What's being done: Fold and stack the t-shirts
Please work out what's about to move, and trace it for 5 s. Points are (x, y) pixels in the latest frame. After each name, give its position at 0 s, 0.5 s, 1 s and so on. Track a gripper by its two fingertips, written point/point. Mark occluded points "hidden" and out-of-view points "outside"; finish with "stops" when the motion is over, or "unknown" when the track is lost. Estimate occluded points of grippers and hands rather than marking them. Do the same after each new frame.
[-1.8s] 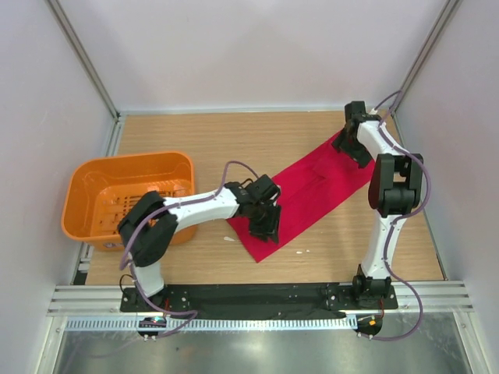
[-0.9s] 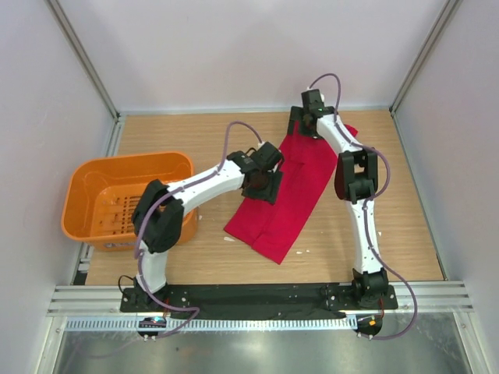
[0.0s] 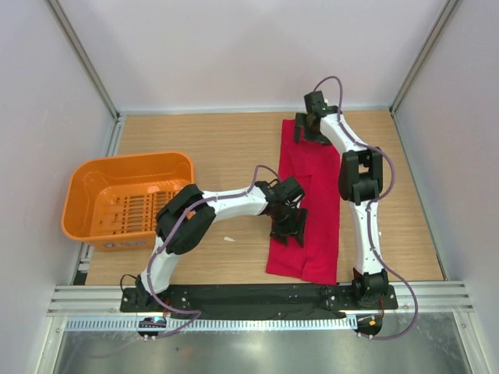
red t-shirt: (307, 202) (298, 194) (292, 189) (292, 189) (292, 189) (292, 189) (289, 190) (286, 192) (285, 193) (284, 193) (283, 187)
robot's left gripper: (288, 244)/(302, 245) (261, 198)/(276, 196) (245, 201)/(257, 199) (258, 237)/(267, 234) (265, 262)/(274, 259) (267, 260)/(277, 256) (267, 260)/(267, 260) (257, 263)/(257, 263) (257, 263)/(257, 263) (256, 263)/(256, 263) (264, 224)/(264, 224)
robot's right gripper: (300, 142)/(323, 144) (281, 136)/(303, 135) (271, 123)/(293, 126) (328, 183)/(346, 188) (329, 238)/(342, 243) (328, 247)/(342, 255) (324, 249)/(338, 257) (317, 264)/(329, 269) (312, 264)/(323, 269) (317, 267)/(317, 267) (308, 224)/(308, 224)

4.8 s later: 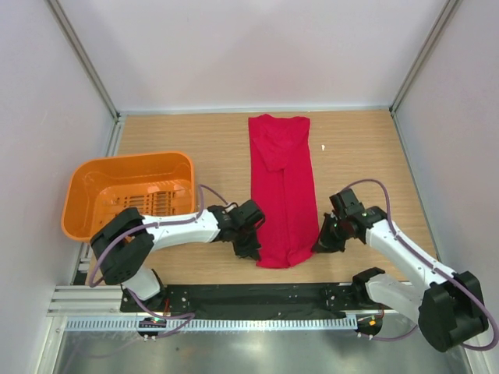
red t-shirt: (283, 192) (283, 177) (282, 164) (282, 164) (282, 163) (283, 162) stops
robot's left gripper: (259, 257)/(259, 257) (263, 179)/(263, 179) (258, 174)/(258, 174) (258, 174)/(258, 174) (258, 172)/(258, 172) (256, 170)/(258, 168) (242, 163)/(248, 162) (269, 175)/(272, 173) (260, 164)/(263, 163) (250, 156)/(258, 152) (249, 194)/(261, 189)
robot's right gripper: (313, 250)/(313, 250) (308, 192)/(308, 192) (302, 174)/(302, 174) (304, 171)/(304, 171) (304, 170)/(304, 170) (307, 167)/(307, 167) (309, 156)/(321, 163) (295, 168)/(296, 168) (306, 161)/(306, 161) (326, 154)/(330, 159) (319, 191)/(329, 200)

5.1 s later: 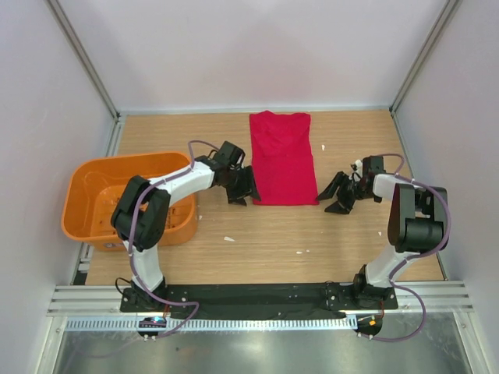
robot's left gripper: (247, 203)/(260, 198) (247, 204)/(258, 200) (246, 204)/(257, 200) (242, 201)/(252, 197) (240, 200)/(250, 196) (235, 196)/(247, 191) (237, 196)/(250, 191) (246, 195)/(257, 190) (250, 198)/(260, 193) (254, 196)/(261, 192) (257, 196)/(257, 196)
robot's right gripper: (316, 199)/(325, 209) (312, 199)/(319, 208) (311, 197)/(317, 206) (311, 194)/(317, 203) (313, 193)/(319, 201) (309, 192)/(315, 198) (311, 197)/(312, 197) (310, 197)/(310, 197) (310, 197)/(310, 197) (309, 197)/(309, 198) (306, 202)/(306, 202)

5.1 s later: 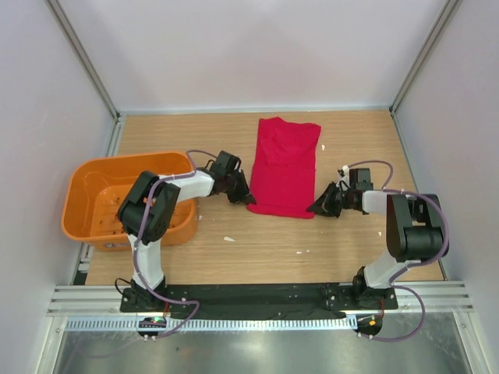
red t-shirt: (285, 168) (281, 194) (281, 211) (280, 206) (279, 198) (279, 191) (279, 188) (279, 184) (280, 178) stops
robot's left gripper: (255, 202)/(255, 202) (256, 229)/(256, 229) (251, 236)/(251, 236) (250, 236)/(250, 236) (250, 208)/(250, 208) (252, 183)/(252, 183) (259, 168)/(259, 168) (260, 164)/(260, 164) (254, 148)/(264, 143) (238, 158)/(256, 151) (249, 185)/(257, 183)
robot's right gripper: (308, 210)/(308, 210) (309, 231)/(309, 231) (314, 252)/(314, 252) (313, 248)/(314, 248) (311, 227)/(311, 228) (308, 192)/(308, 193) (309, 183)/(310, 183) (311, 176)/(311, 176) (316, 152)/(323, 160) (314, 165)/(326, 178) (301, 191)/(306, 196)

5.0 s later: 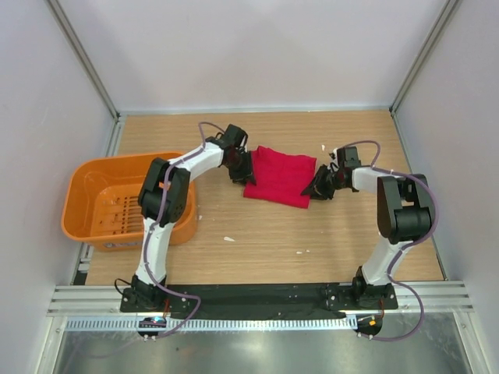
red t-shirt: (280, 177) (279, 188) (278, 199) (277, 203) (275, 199) (273, 196) (268, 193) (269, 194) (269, 194) (271, 194) (281, 190)
robot's left gripper: (250, 185)/(255, 184) (242, 215)/(259, 212) (244, 176)/(259, 173) (251, 178)/(255, 177) (246, 177)/(246, 177) (237, 180)/(237, 180) (224, 181)/(231, 180) (221, 181)/(235, 178) (223, 191)/(237, 188) (217, 205)/(231, 202) (218, 204)/(232, 201)
robot's right gripper: (302, 193)/(305, 196) (305, 202)/(318, 213) (308, 183)/(317, 188) (307, 183)/(308, 183) (307, 178)/(307, 178) (298, 167)/(298, 167) (296, 157)/(303, 161) (294, 175)/(307, 182) (286, 168)/(300, 172) (278, 166)/(287, 167) (283, 174)/(284, 173)

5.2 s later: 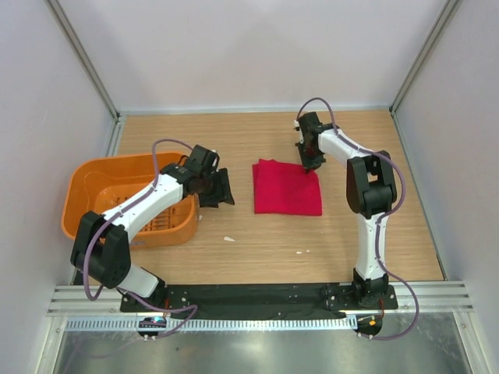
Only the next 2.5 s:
red t-shirt: (286, 189) (353, 153) (360, 141) (366, 134) (368, 133) (370, 132)
robot's left gripper: (220, 205)/(233, 202) (222, 213)/(235, 210) (222, 218)/(235, 215) (226, 217)/(239, 215) (229, 216)/(242, 215) (227, 227)/(241, 223)
robot's right gripper: (309, 171)/(310, 171) (370, 137)/(371, 137) (373, 118)/(374, 118) (383, 113)/(387, 112) (378, 100)/(404, 99) (284, 188)/(309, 190)

